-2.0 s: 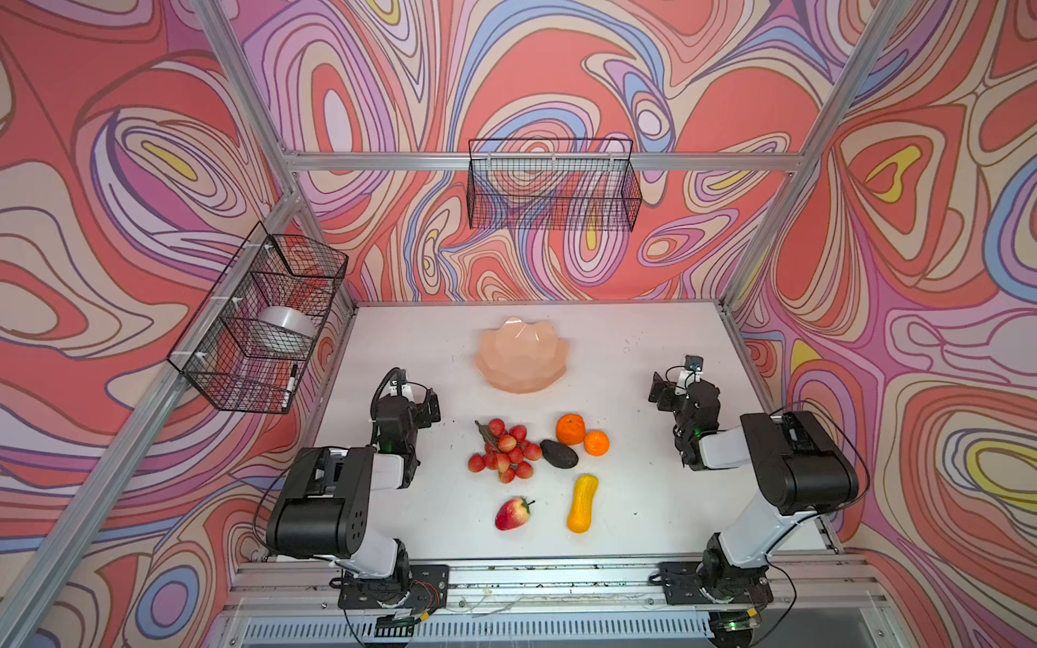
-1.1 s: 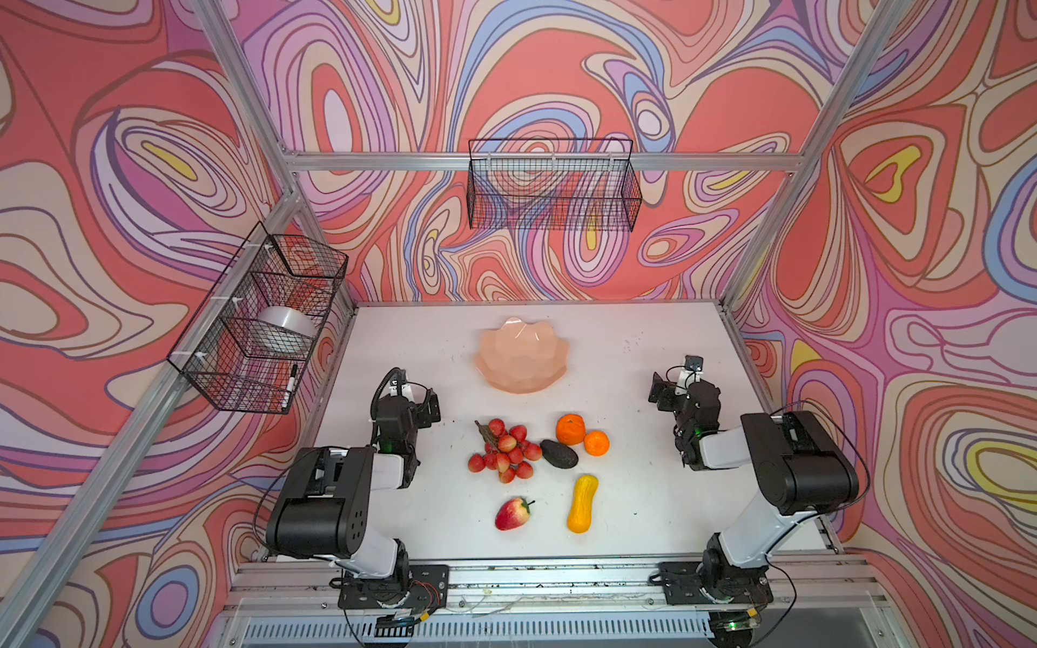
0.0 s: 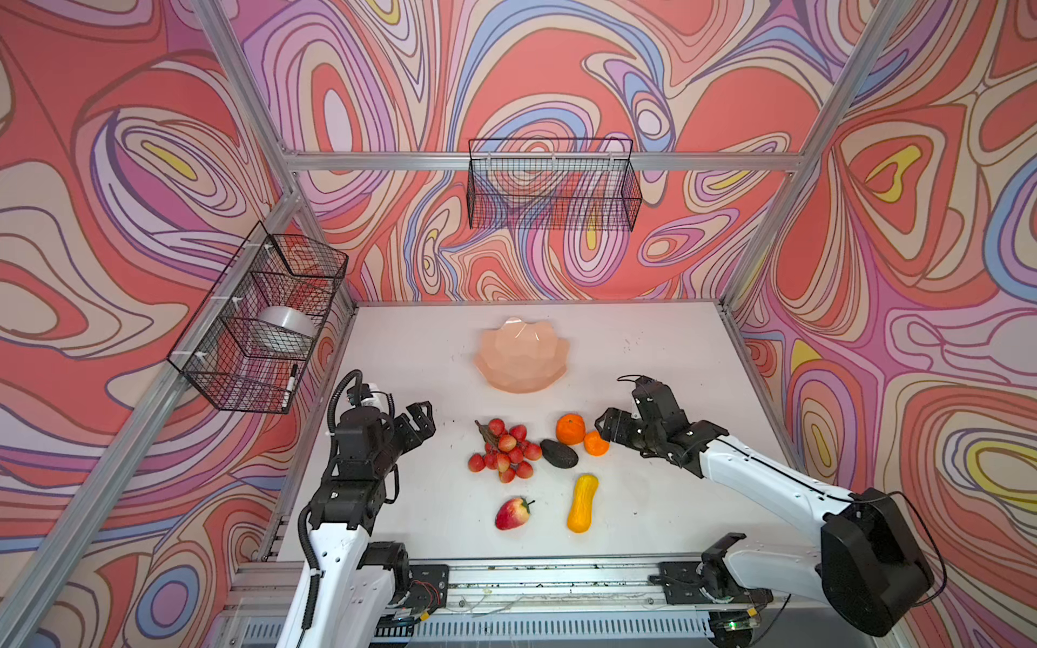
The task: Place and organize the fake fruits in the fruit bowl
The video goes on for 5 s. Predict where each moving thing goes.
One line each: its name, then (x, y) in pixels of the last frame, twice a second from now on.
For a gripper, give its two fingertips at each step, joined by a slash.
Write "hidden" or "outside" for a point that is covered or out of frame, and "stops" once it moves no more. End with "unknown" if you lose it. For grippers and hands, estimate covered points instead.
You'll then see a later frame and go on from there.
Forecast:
small orange: (596, 442) (599, 444) (596, 421) (549, 354) (531, 359) stops
red strawberry: (514, 514) (514, 514) (514, 514) (514, 514) (513, 514) (512, 515) (510, 492) (510, 391) (510, 366) stops
robot's left gripper: (394, 424)/(428, 405) (400, 428)/(432, 409) (410, 432)/(440, 414) (453, 471)/(484, 462) (485, 497)/(521, 498) (491, 502)/(528, 506) (511, 500)/(527, 503) (501, 377)/(519, 376) (506, 352)/(521, 349) (508, 355)/(527, 352) (500, 344)/(527, 336)
robot's right gripper: (596, 423)/(624, 432) (588, 433)/(611, 443) (597, 406)/(613, 412) (533, 348)/(547, 350) (519, 353)/(538, 353) (542, 306)/(574, 309) (604, 358)/(637, 366) (605, 439)/(633, 453) (574, 489)/(605, 498) (565, 495)/(596, 505) (575, 488)/(590, 493)

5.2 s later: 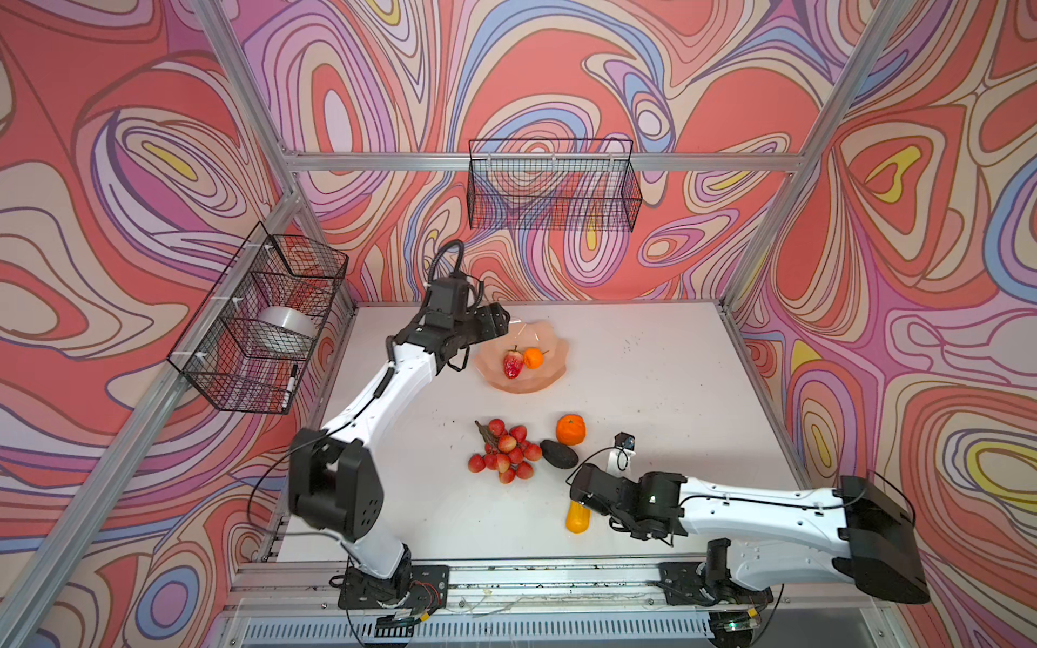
long yellow fruit: (582, 504) (582, 504) (581, 484) (568, 416) (545, 359) (536, 360) stops
robot's left gripper: (480, 326)/(510, 317) (430, 400)/(466, 390) (417, 422)/(453, 410) (431, 437)/(463, 425) (440, 446)/(469, 435) (450, 453)/(477, 441) (497, 451)/(529, 458) (542, 449)/(568, 477) (555, 440)/(577, 470) (556, 450)/(568, 466) (542, 411)/(556, 421)
robot's right gripper: (589, 481)/(599, 484) (581, 456)/(611, 464) (574, 487)/(589, 491) (571, 375)/(583, 379) (535, 348)/(546, 350) (529, 344)/(549, 350) (587, 323)/(619, 335) (640, 391)/(674, 407) (653, 395)/(686, 412) stops

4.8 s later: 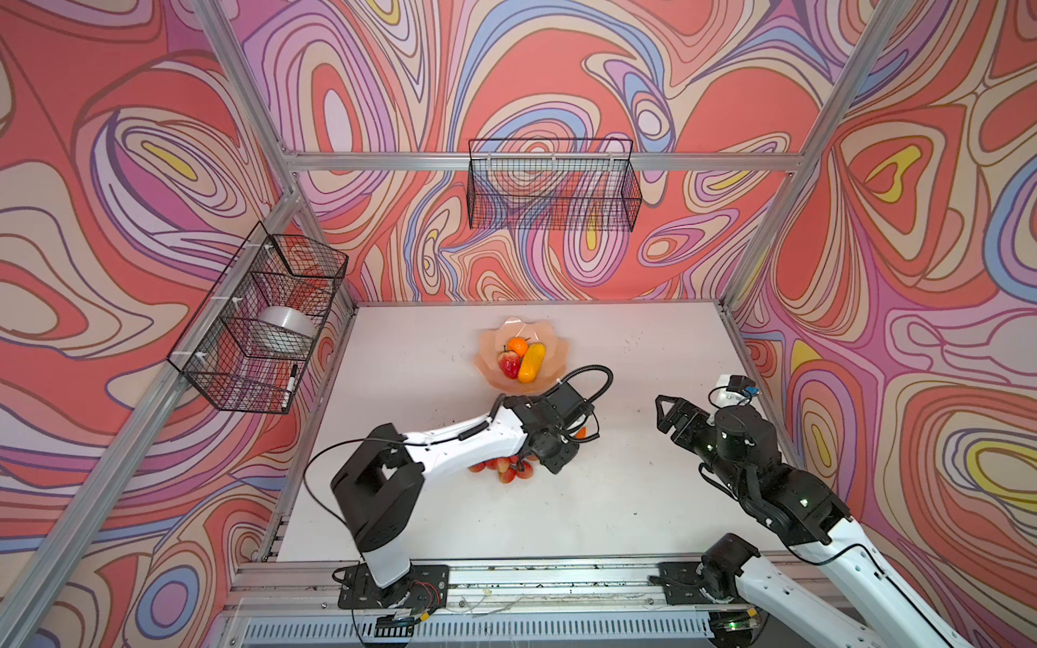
large orange: (570, 428) (570, 428) (570, 428) (570, 428) (570, 428) (570, 428) (571, 428) (570, 413) (553, 356) (544, 367) (542, 371)
robot's left gripper: (553, 446)/(565, 459) (504, 364)/(520, 368) (511, 366)/(525, 366) (509, 371)/(524, 371) (506, 365)/(531, 365) (445, 351)/(485, 350) (403, 431)/(444, 422) (410, 439)/(452, 428) (419, 444)/(458, 434) (433, 444)/(470, 436) (454, 447)/(487, 441)
robot's right gripper: (658, 398)/(692, 415) (648, 396)/(681, 413) (651, 400)/(683, 418) (648, 402)/(680, 419) (625, 409)/(660, 422) (576, 411)/(610, 417) (553, 417)/(587, 420) (567, 409)/(585, 411) (541, 340)/(559, 340) (534, 355)/(551, 354) (527, 360)/(552, 359)

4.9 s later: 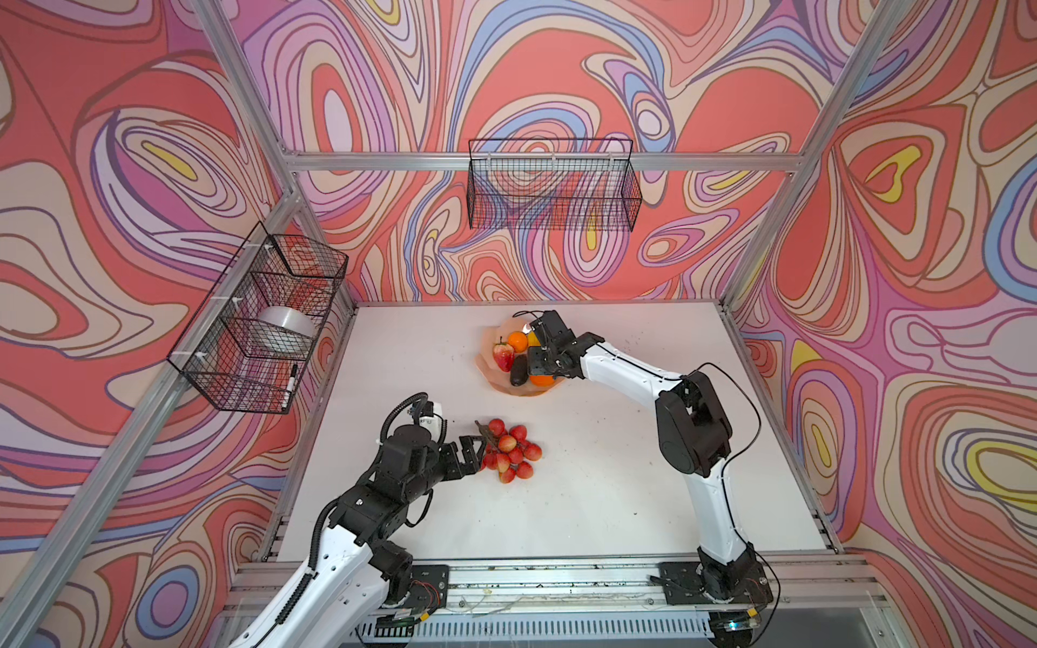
bunch of red lychees: (506, 450) (506, 450) (506, 450) (502, 451) (502, 437) (515, 368) (517, 332) (514, 346) (512, 352) (506, 350) (504, 350)
robot's left gripper: (450, 446)/(484, 440) (467, 440)/(497, 434) (476, 426)/(497, 420) (487, 422)/(493, 420) (486, 410)/(487, 410) (500, 316)/(502, 315) (504, 301)/(505, 300) (501, 323)/(511, 320) (486, 329)/(516, 319) (435, 328)/(476, 323) (399, 390)/(440, 389)
robot's right gripper: (530, 362)/(552, 361) (533, 333)/(565, 335) (591, 367)/(625, 375) (615, 380)/(649, 392) (615, 385)/(649, 396) (627, 395)/(662, 408) (638, 399)/(674, 414) (632, 400)/(668, 414) (637, 398)/(674, 412) (640, 376)/(681, 388) (659, 390)/(697, 397)

